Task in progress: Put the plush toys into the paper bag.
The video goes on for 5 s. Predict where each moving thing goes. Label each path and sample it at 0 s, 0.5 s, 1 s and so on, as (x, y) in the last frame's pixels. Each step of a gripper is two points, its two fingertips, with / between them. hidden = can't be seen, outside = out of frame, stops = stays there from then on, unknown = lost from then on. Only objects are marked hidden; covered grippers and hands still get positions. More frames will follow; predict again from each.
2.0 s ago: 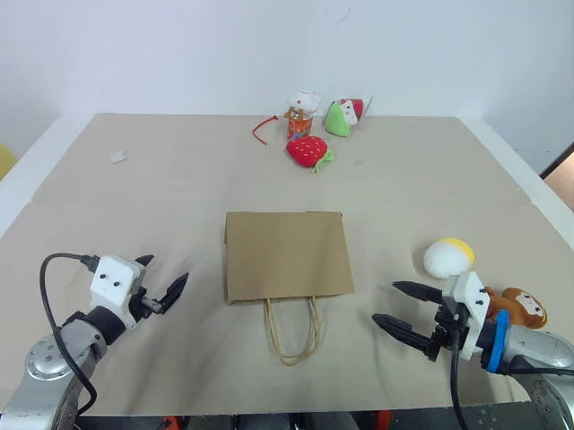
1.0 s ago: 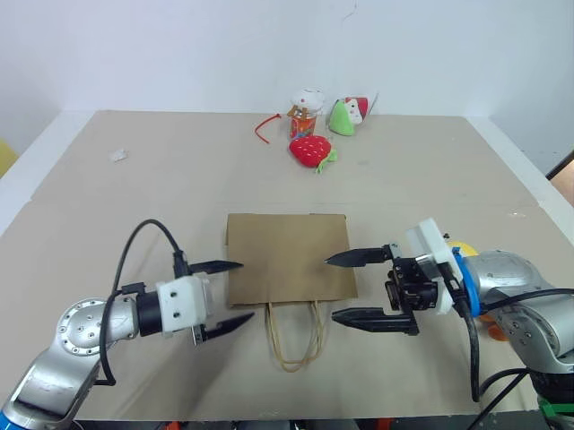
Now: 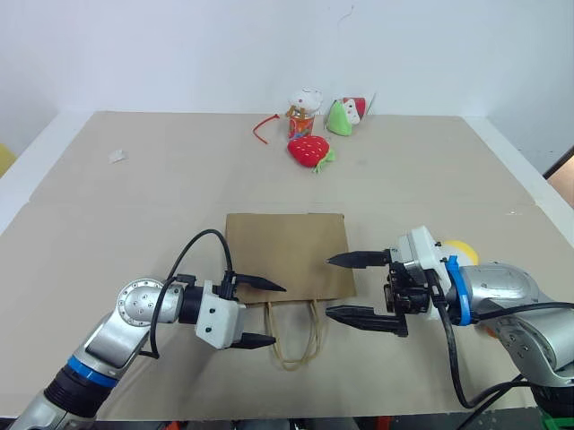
brown paper bag: (289, 257) (289, 257) (288, 243) (293, 234) (294, 229) (293, 228) (290, 230) (287, 231) (280, 228) (280, 229) (276, 233)
left gripper: (287, 290)/(276, 340) (290, 315)/(283, 334) (285, 258)/(284, 262) (295, 225)/(295, 229) (297, 209)/(297, 213) (301, 196)/(301, 200) (305, 178)/(305, 182) (309, 160)/(309, 165) (287, 134)/(289, 139) (302, 136)/(304, 141) (295, 194)/(296, 198)
right gripper: (327, 261)/(325, 311) (328, 257)/(324, 307) (335, 256)/(332, 306) (323, 252)/(318, 300) (302, 248)/(299, 261) (291, 240)/(290, 243) (292, 245)/(290, 249) (292, 251)/(291, 255) (291, 251)/(289, 255) (290, 251)/(288, 255) (297, 240)/(296, 245)

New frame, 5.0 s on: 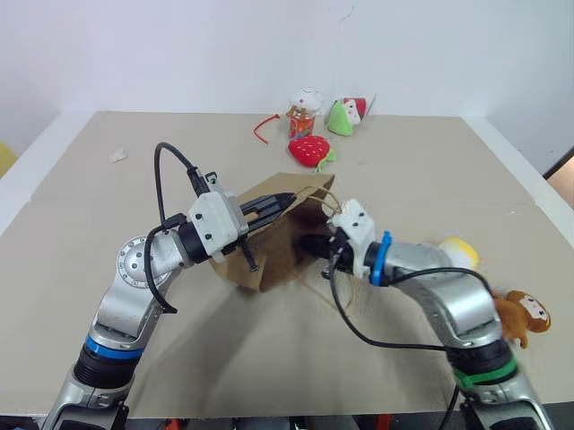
brown paper bag: (276, 233) (282, 235) (289, 240) (288, 238) (283, 236) (283, 236) (285, 235) (286, 235) (285, 238) (284, 237) (277, 233)
white and yellow round plush: (450, 259) (450, 259) (447, 260) (439, 259) (359, 257) (300, 236) (276, 237) (274, 241) (273, 245) (272, 244) (267, 238)
brown monkey plush: (511, 314) (511, 314) (511, 314) (511, 314) (511, 314) (511, 314) (511, 314) (516, 318) (505, 314) (498, 295) (346, 259)
left gripper: (295, 194)/(296, 198) (300, 205)/(301, 210) (309, 216)/(310, 220) (309, 211)/(309, 216) (302, 200)/(303, 204) (303, 191)/(304, 194) (309, 190)/(310, 194) (308, 196)/(309, 201) (311, 199)/(312, 203) (310, 201)/(311, 204) (305, 185)/(306, 189)
right gripper: (297, 240)/(296, 245) (422, 209)/(399, 237) (472, 240)/(439, 257) (448, 247)/(431, 256) (362, 244)/(353, 254) (301, 228)/(293, 234) (304, 211)/(294, 248) (517, 239)/(482, 258) (513, 297)/(500, 307) (503, 279)/(495, 287) (352, 239)/(345, 253)

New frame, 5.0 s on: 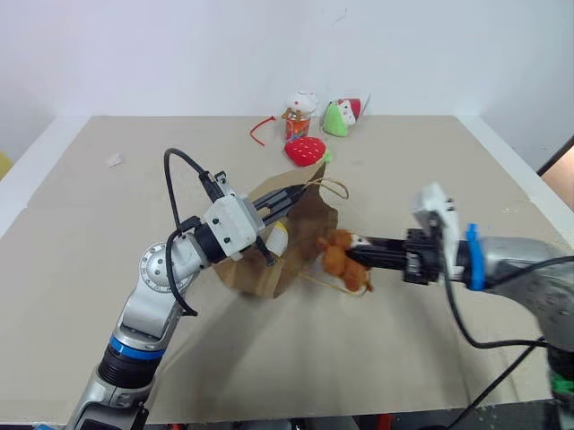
brown paper bag: (277, 233) (273, 233) (269, 226) (274, 225) (274, 225) (274, 225) (299, 215) (308, 220) (317, 225) stops
white and yellow round plush: (267, 238) (264, 238) hidden (268, 232) (268, 232) (268, 232) hidden hidden (324, 238) stops
brown monkey plush: (346, 259) (291, 237) (282, 239) (287, 244) (287, 244) (287, 244) (308, 221) (309, 223) stops
left gripper: (305, 185)/(306, 189) (306, 185)/(307, 188) (304, 183)/(305, 186) (305, 181)/(306, 185) (306, 181)/(307, 185) (306, 181)/(307, 185) (303, 178)/(304, 183) (300, 179)/(301, 183) (297, 180)/(298, 184) (292, 176)/(303, 193) (266, 209)/(287, 246)
right gripper: (352, 239)/(345, 253) (297, 225)/(291, 231) (273, 228)/(267, 235) (330, 222)/(316, 258) (345, 243)/(326, 268) (335, 261)/(330, 267) (367, 202)/(363, 206) (369, 193)/(365, 201) (370, 185)/(366, 195) (406, 123)/(379, 155) (373, 238)/(372, 255)

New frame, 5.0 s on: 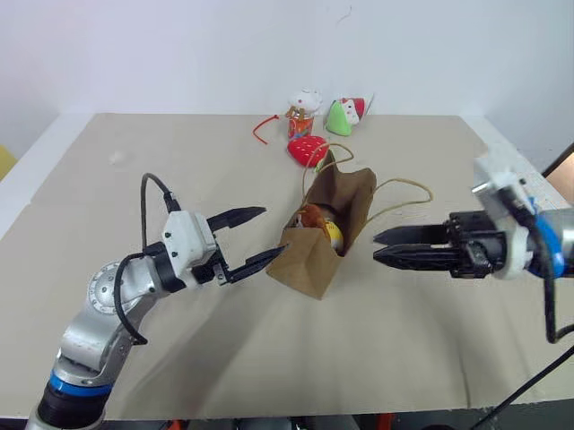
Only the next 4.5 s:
brown paper bag: (319, 228) (320, 226) (315, 224) (313, 223) (313, 222) (315, 221) (316, 219) (329, 243) (314, 273) (311, 272)
brown monkey plush: (310, 227) (311, 225) (307, 221) (307, 217) (308, 216) (311, 214) (313, 213) (319, 233) (306, 262) (304, 262)
left gripper: (266, 209)/(287, 246) (254, 214)/(272, 251) (272, 217)/(292, 262) (278, 214)/(301, 250) (275, 207)/(300, 232) (283, 210)/(295, 223) (288, 214)/(290, 218) (278, 227)/(280, 231) (254, 245)/(257, 251) (250, 219)/(250, 259)
right gripper: (373, 238)/(372, 255) (345, 262)/(344, 266) (313, 243)/(312, 248) (302, 241)/(301, 245) (300, 239)/(299, 243) (300, 237)/(299, 242) (304, 231)/(303, 235) (402, 141)/(397, 183) (426, 134)/(428, 178) (394, 157)/(400, 204)

